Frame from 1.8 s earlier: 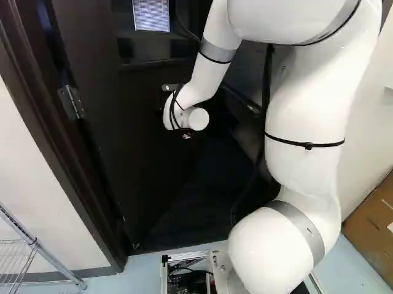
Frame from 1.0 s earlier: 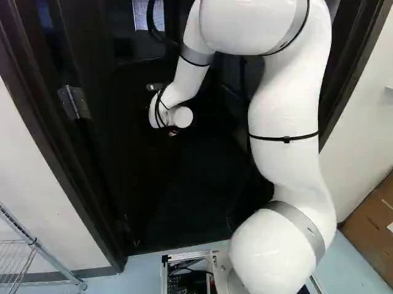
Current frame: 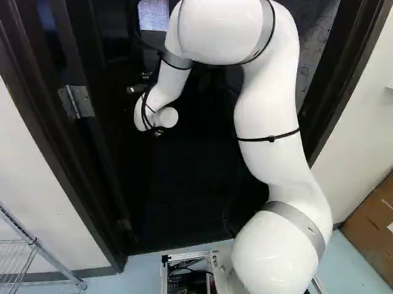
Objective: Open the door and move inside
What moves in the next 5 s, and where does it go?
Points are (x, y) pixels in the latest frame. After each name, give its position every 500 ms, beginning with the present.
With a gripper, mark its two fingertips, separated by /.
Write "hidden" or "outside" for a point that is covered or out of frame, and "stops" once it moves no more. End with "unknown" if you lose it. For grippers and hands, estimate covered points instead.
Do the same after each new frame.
dark door with window: (106, 96) (104, 96) (99, 96) (93, 96) (87, 97) (85, 98) stops
robot's right gripper: (125, 110)/(148, 104) (121, 111)/(144, 104) (117, 113)/(140, 104) (110, 114)/(132, 105) (105, 116)/(127, 105) (112, 115)/(134, 105) (122, 115)/(143, 105) (133, 114)/(154, 105) (143, 113)/(165, 105) (153, 113)/(175, 107) (160, 115)/(183, 109)

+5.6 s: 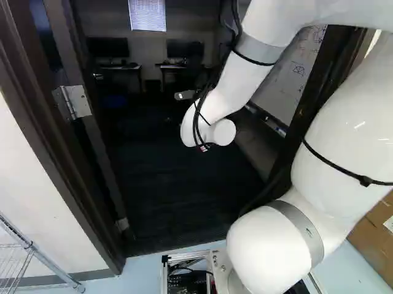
dark door with window: (84, 98) (84, 98) (84, 98) (84, 98) (84, 98) (83, 100) (77, 105) (72, 111) (66, 118) (56, 129) (49, 145)
robot's right gripper: (168, 119)/(192, 113) (176, 122)/(201, 117) (179, 123)/(204, 118) stops

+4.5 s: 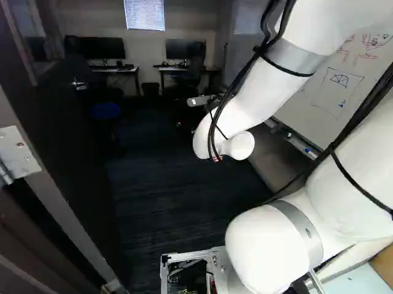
dark door with window: (56, 129) (49, 145) (43, 158) (39, 171) (35, 185) (33, 199) (32, 216) (30, 236) (27, 258) hidden hidden

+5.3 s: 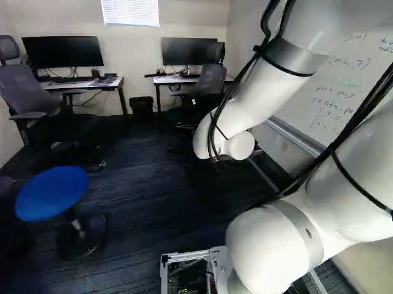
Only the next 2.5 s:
robot's right gripper: (179, 123)/(204, 118) (179, 123)/(204, 118) (179, 123)/(204, 118) (185, 125)/(210, 121) (197, 130)/(223, 128) (203, 133)/(230, 132)

